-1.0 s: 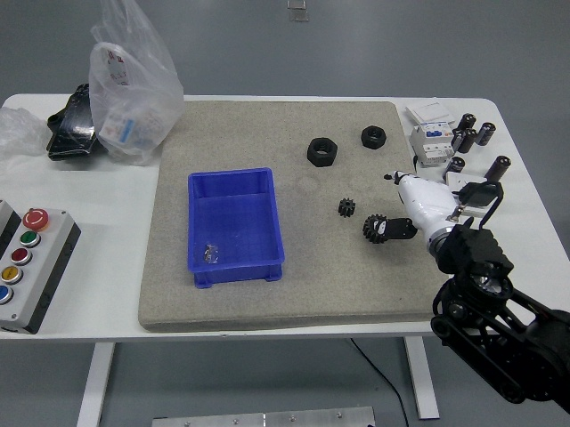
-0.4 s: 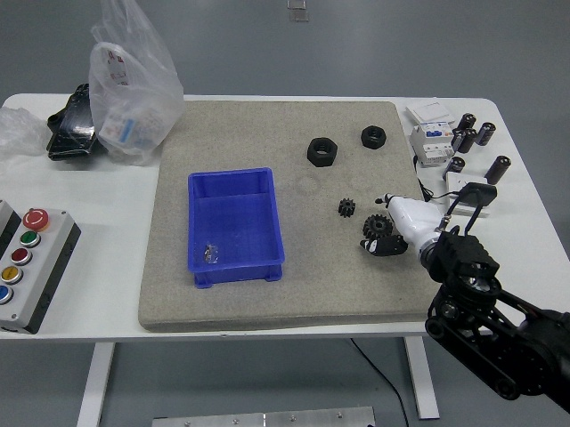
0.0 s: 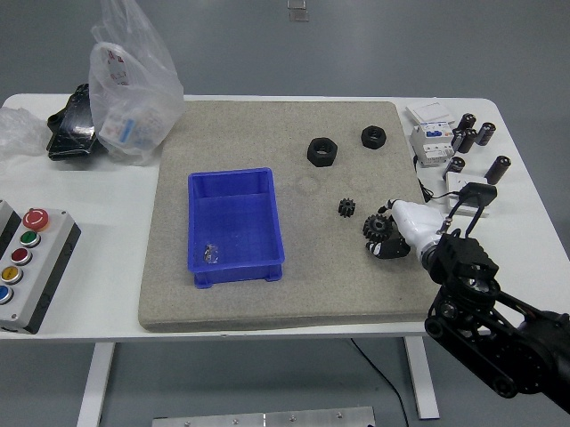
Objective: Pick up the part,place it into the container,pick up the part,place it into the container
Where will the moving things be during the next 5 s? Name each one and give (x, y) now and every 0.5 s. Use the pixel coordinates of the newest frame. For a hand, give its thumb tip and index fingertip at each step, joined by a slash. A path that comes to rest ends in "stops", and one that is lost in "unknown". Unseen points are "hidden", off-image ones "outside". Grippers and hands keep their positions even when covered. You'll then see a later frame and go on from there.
large black gear: (378, 229) (375, 208) (287, 176) (249, 234) (256, 241) stops
small black gear: (346, 207) (346, 207) (346, 207) (346, 207) (346, 207) (346, 207) (346, 209) (343, 209) (321, 204) (242, 201) (214, 204)
white five-fingered robot hand: (368, 243)/(379, 211) (370, 220)/(379, 192) (281, 190)/(288, 158) (248, 226)/(247, 184) (297, 191)/(302, 141) (343, 224)/(354, 178) (340, 222)/(345, 192) (338, 219)/(340, 201) (317, 212)/(318, 193) (247, 210)/(243, 182) (256, 201)/(251, 166)

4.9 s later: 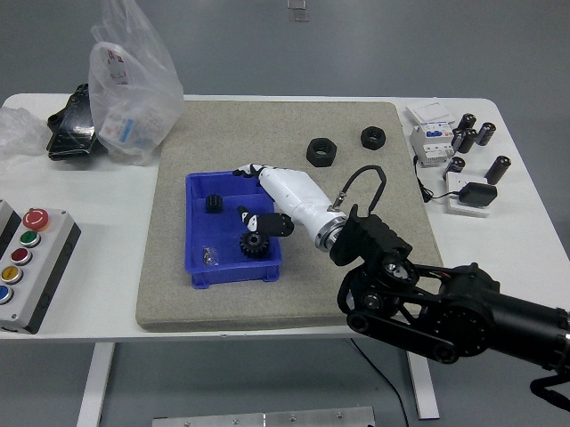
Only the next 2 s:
white five-fingered robot hand: (240, 209)/(233, 173) (322, 167)/(323, 137) (408, 138)/(414, 119) (461, 138)/(460, 119) (475, 139)/(474, 117)

